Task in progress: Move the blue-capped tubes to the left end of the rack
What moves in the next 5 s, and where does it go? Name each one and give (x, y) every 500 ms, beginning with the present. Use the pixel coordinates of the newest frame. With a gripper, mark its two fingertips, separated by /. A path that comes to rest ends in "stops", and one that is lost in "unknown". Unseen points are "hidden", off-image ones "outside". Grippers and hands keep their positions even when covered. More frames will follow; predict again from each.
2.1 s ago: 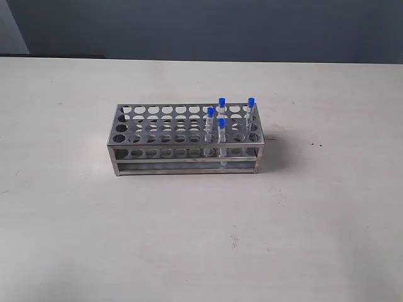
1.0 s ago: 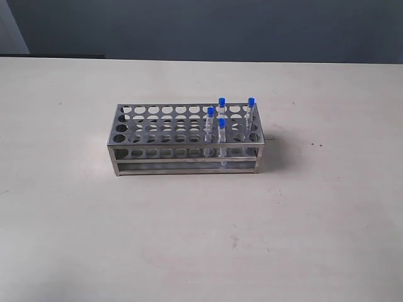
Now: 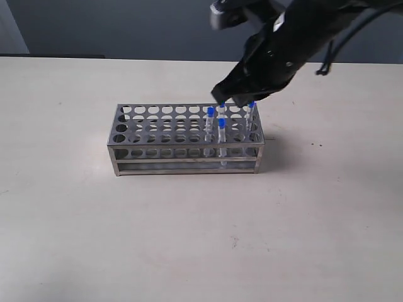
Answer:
blue-capped test tube: (222, 142) (222, 142) (223, 143) (225, 127) (189, 106) (128, 88) (119, 93) (124, 103) (124, 103) (122, 105) (124, 118)
robot's right gripper: (233, 101)/(233, 101) (206, 114)/(223, 102) (208, 134)/(223, 122) (213, 122)/(219, 118) (203, 82)/(210, 78) (121, 48)/(127, 44) (112, 85)/(117, 80) (114, 98)/(120, 94) (109, 91)/(115, 87) (104, 89)/(110, 85) (104, 111)/(121, 101)

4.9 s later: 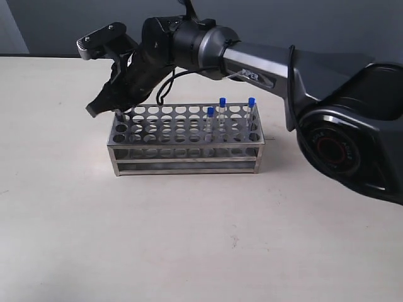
blue-capped test tube: (208, 131) (208, 131) (208, 131) (209, 131) (210, 132) (209, 132) (203, 120) (174, 72) (137, 87) (119, 94) (122, 105)
robot's right gripper: (108, 108)/(118, 102) (104, 117)/(124, 105) (100, 100)/(122, 88) (177, 108)/(196, 96) (200, 119)/(210, 112) (197, 119)/(208, 112) (198, 123)/(204, 119) (151, 55)/(158, 51) (108, 77)/(115, 72) (107, 82)/(113, 78) (108, 85)/(115, 80)

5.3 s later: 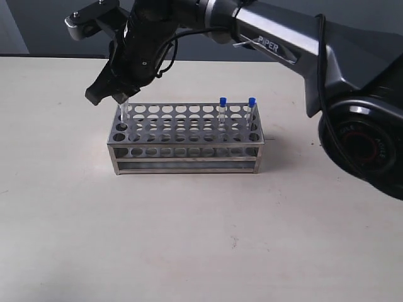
blue-capped test tube: (124, 111) (124, 119) (124, 126) stops
blue-capped test tube: (222, 120) (222, 120) (222, 120) (222, 120) (222, 120) (222, 120) (222, 120) (221, 108) (197, 90) (156, 94) (122, 109)
robot's right gripper: (112, 98)/(119, 93) (106, 104)/(113, 99) (103, 120)/(117, 113) (102, 99)/(123, 87) (192, 78)/(211, 67) (211, 98)/(229, 87) (217, 109)/(226, 105) (216, 105)/(221, 102) (208, 72)/(214, 68) (124, 71)/(130, 67) (118, 96)/(124, 91)

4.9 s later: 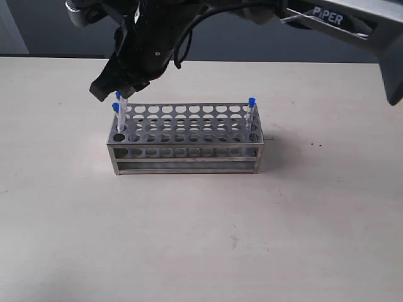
blue-capped test tube: (122, 108) (120, 116) (119, 119) (122, 130) (126, 133) stops
blue-capped test tube: (249, 120) (249, 120) (249, 120) (249, 120) (249, 120) (249, 120) (249, 120) (251, 116) (254, 87) (183, 78) (131, 111)
robot's right gripper: (118, 93)/(124, 89) (115, 104)/(121, 100) (106, 107)/(112, 104) (106, 120)/(119, 111) (142, 100)/(158, 87) (242, 86)/(260, 77) (242, 107)/(259, 100) (241, 112)/(248, 110) (244, 72)/(252, 69) (172, 56)/(180, 53) (109, 100)/(117, 95)

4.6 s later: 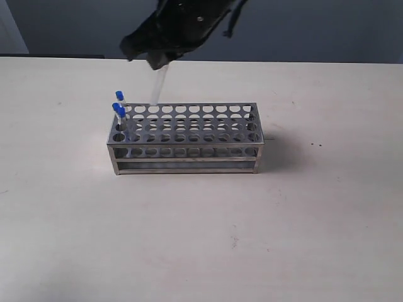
blue-capped test tube: (159, 81) (124, 118) (119, 117) (117, 117) (122, 125) (117, 127) (120, 139) (123, 143) stops
robot's right gripper: (147, 64)/(155, 61) (109, 105)/(117, 100) (103, 106)/(111, 102) (100, 100)/(108, 95) (108, 112)/(115, 107) (98, 112)/(105, 108) (105, 131)/(112, 126) (101, 134)/(118, 121) (104, 94)/(119, 83) outside outside

